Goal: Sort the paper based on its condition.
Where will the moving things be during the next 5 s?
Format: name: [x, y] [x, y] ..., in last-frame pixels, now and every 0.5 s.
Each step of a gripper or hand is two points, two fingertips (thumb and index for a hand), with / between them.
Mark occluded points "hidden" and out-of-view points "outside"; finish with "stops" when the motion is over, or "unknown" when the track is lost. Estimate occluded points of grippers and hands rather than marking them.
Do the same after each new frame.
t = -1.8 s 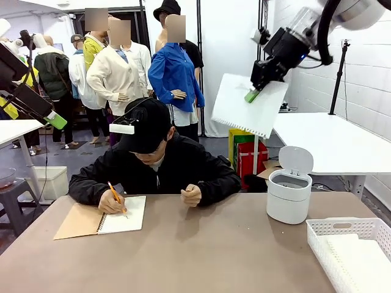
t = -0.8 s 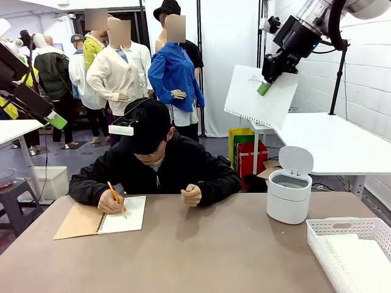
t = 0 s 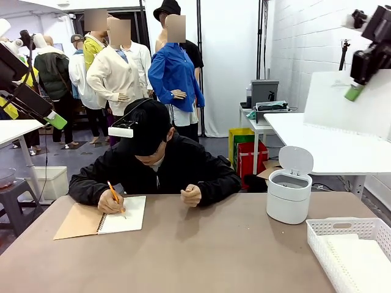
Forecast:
white sheet of notebook paper: [349, 102] [377, 129] [376, 164] [374, 181] [369, 187] [372, 206] [371, 220] [365, 229] [360, 239] [361, 249] [362, 259]
hand on the right: [186, 190]/[181, 192] [175, 197]/[173, 200] [149, 191]/[151, 197] stops
robot's right gripper: [353, 102]/[352, 102] [383, 126]/[382, 126] [376, 158]/[375, 158] [374, 174]/[374, 174] [373, 174]/[373, 174] [371, 205]/[371, 205] [373, 216]/[373, 216] [358, 231]/[358, 231] [356, 227]/[356, 226] [366, 231]/[348, 225] [384, 230]/[348, 223]

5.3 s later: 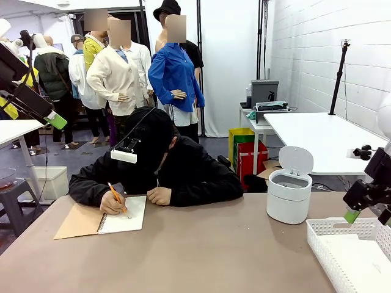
robot's right gripper: [382, 224]/[349, 221] [371, 213]/[342, 210] [371, 213]/[342, 211] [319, 193]/[296, 188] [261, 157]/[242, 153] [233, 117]/[218, 115] [235, 108]/[222, 110] [239, 100]/[227, 105] [240, 99]/[227, 103] [242, 97]/[226, 101] [242, 91]/[225, 95]

